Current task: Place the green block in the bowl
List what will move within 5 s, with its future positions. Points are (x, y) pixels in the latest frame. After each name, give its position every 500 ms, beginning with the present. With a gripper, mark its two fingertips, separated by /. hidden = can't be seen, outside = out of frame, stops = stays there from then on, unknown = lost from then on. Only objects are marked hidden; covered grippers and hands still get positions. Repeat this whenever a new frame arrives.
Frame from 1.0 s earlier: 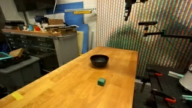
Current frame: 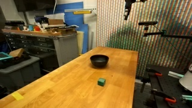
green block: (101, 82) (101, 82) (101, 82) (101, 82) (101, 82) (101, 82) (101, 82) (101, 82) (101, 82) (101, 81) (99, 76)
gripper: (126, 20)/(125, 17) (123, 23)/(122, 20) (112, 29)/(111, 29) (104, 38)/(103, 40) (100, 50)/(99, 54) (101, 59)/(99, 64) (103, 67)/(100, 74) (104, 73)/(101, 81) (106, 78)/(103, 85) (103, 80)/(101, 83) (101, 77)/(100, 80)

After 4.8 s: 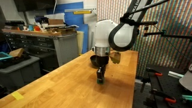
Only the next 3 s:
green block: (100, 81) (96, 68) (95, 58) (98, 55) (98, 59) hidden hidden
gripper: (102, 79)/(101, 82) (98, 69)/(96, 71) (96, 56)/(94, 58) (101, 53)/(99, 55) (100, 59)/(98, 61) (100, 60)/(97, 63) (100, 53)/(95, 57)

